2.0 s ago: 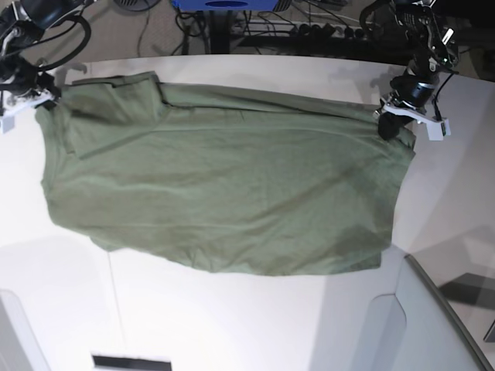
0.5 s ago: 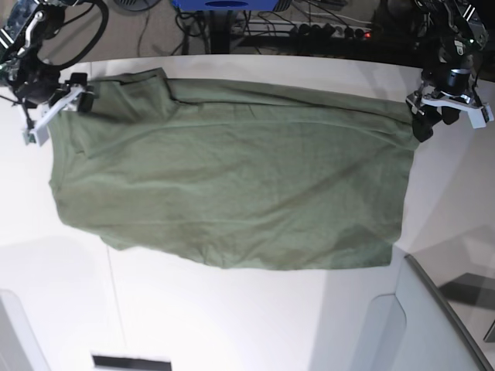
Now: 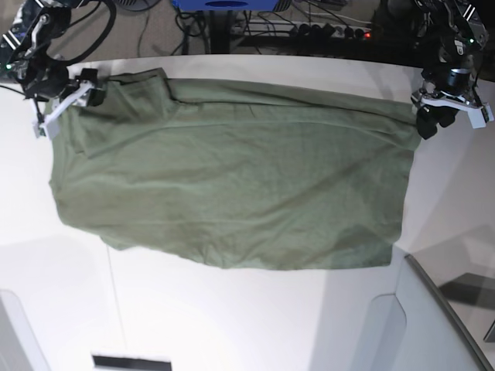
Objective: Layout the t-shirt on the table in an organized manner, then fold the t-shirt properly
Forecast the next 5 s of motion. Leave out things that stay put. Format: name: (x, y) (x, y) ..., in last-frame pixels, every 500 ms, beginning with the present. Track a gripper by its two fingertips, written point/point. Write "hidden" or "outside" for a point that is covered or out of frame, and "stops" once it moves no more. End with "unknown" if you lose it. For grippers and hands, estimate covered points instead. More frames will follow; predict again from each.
robot's left gripper: (442, 125)/(426, 135) (442, 123)/(426, 133) (442, 123)/(426, 133) (442, 123)/(426, 133) (442, 123)/(426, 133) (442, 123)/(426, 133) (442, 124)/(426, 134) (442, 123)/(426, 133) (442, 124)/(426, 134) (448, 123)/(432, 133) (451, 120)/(434, 128)
robot's right gripper: (103, 107)/(83, 104) (97, 110)/(77, 108) (92, 102)/(73, 98) (90, 102)/(75, 98) (95, 103)/(81, 99) (90, 100)/(87, 99) (93, 103)/(78, 100) (88, 98)/(86, 98) (84, 124)/(82, 124) (119, 183)/(118, 182) (117, 219)/(116, 219)

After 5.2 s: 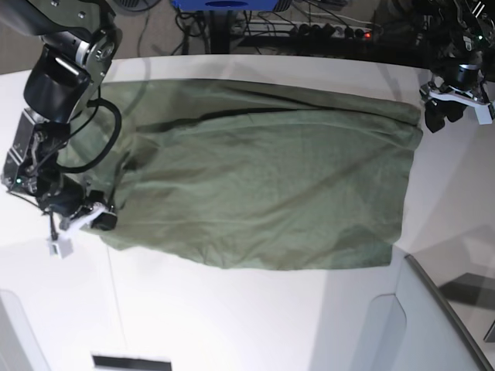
robot's left gripper: (451, 119)/(434, 128) (447, 109)/(432, 118) (441, 114)/(441, 114) (483, 94)/(483, 94) (481, 89)/(481, 89) (448, 107)/(448, 107) (421, 124)/(416, 132) (409, 136)/(403, 143) (412, 126)/(406, 134) (427, 122)/(422, 131) (425, 132)/(420, 140)
robot's right gripper: (116, 231)/(114, 231) (94, 198)/(72, 198) (166, 118)/(166, 118) (197, 124)/(197, 124) (193, 159)/(193, 159) (170, 168)/(170, 169) (163, 161)/(162, 161) stops

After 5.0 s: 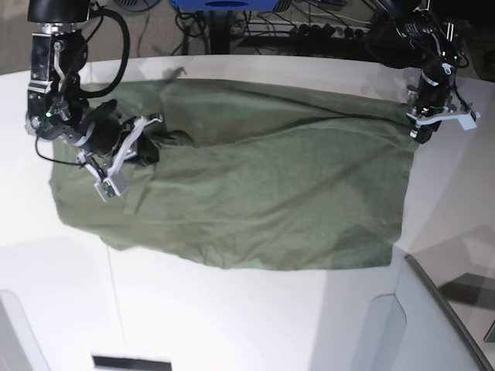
robot's left gripper: (425, 132)/(420, 140) (415, 139)/(411, 147) (414, 157)/(414, 157) (408, 166)/(408, 166) (431, 157)/(421, 175) (427, 135)/(427, 135) (411, 144)/(411, 144) (409, 137)/(409, 137) (412, 137)/(412, 137) (422, 141)/(422, 141) (432, 130)/(432, 130)
robot's right gripper: (163, 163)/(162, 163) (163, 163)/(162, 163) (163, 163)/(162, 163) (166, 158)/(165, 158) (230, 115)/(230, 115) (308, 93)/(308, 94) (327, 107)/(327, 107) (299, 124)/(298, 125) (256, 162)/(256, 162) (274, 152)/(272, 154) (263, 161)/(248, 173)

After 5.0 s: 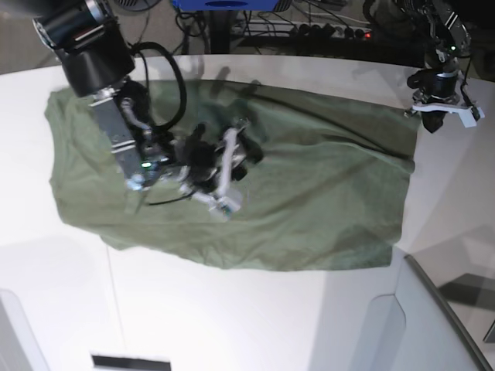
robot's left gripper: (432, 130)/(432, 130) (446, 118)/(446, 118) (436, 95)/(430, 106) (420, 117)/(413, 128) (419, 112)/(413, 124) (414, 124)/(407, 135) (414, 112)/(407, 123) (413, 123)/(405, 134) (412, 124)/(404, 135) (412, 124)/(405, 135) (411, 130)/(410, 131)
robot's right gripper: (263, 161)/(248, 173) (88, 151)/(65, 149) (70, 138)/(53, 125) (68, 125)/(52, 114) (71, 123)/(55, 111) (71, 123)/(55, 111) (71, 122)/(55, 111) (76, 115)/(60, 103) (78, 106)/(66, 92) (74, 112)/(67, 101) (74, 105)/(73, 105)

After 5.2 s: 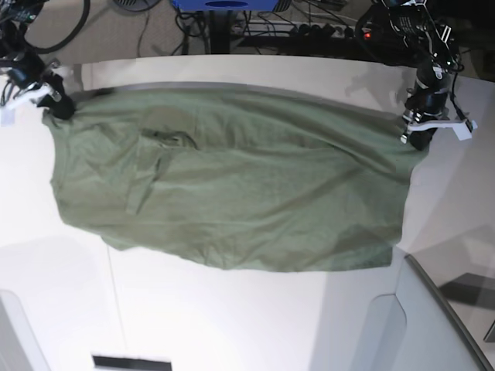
green t-shirt: (235, 177) (238, 181) (239, 178) (239, 176) (239, 170) (238, 164) (239, 171) (240, 168) (239, 158) (239, 154) (240, 152)
robot's left gripper: (421, 145)/(420, 146) (422, 146)/(421, 146) (431, 147)/(431, 148) (419, 121)/(418, 122) (421, 121)/(420, 122) (416, 106)/(415, 107) (426, 126)/(425, 127) (428, 116)/(427, 116) (424, 106)/(423, 107) (421, 102)/(420, 102) (425, 89)/(416, 98)
robot's right gripper: (69, 121)/(69, 121) (64, 132)/(63, 132) (62, 133)/(62, 132) (64, 124)/(64, 124) (72, 112)/(71, 112) (72, 107)/(72, 106) (63, 123)/(63, 122) (62, 119)/(61, 118) (60, 110)/(60, 110) (69, 101)/(68, 101) (75, 107)/(67, 93)

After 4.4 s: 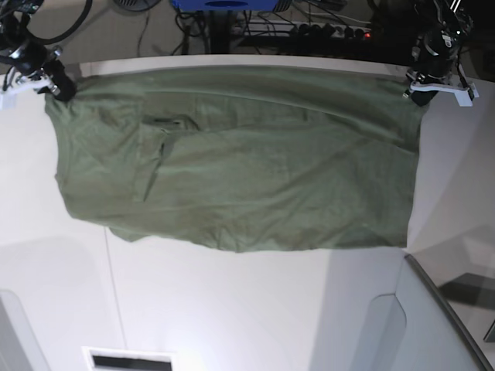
robot's left gripper: (421, 102)/(420, 102) (420, 93)/(419, 93) (470, 92)/(451, 115) (451, 117)/(451, 117) (479, 100)/(479, 100) (484, 94)/(484, 94) (475, 85)/(475, 85) stops
robot's right gripper: (70, 102)/(69, 102) (70, 104)/(67, 97) (54, 131)/(42, 118) (131, 126)/(114, 119) (154, 128)/(138, 120) (167, 129)/(152, 120) (167, 137)/(154, 129) (161, 145)/(160, 144) (160, 169)/(159, 168) (160, 176)/(159, 176) (160, 175)/(153, 170)

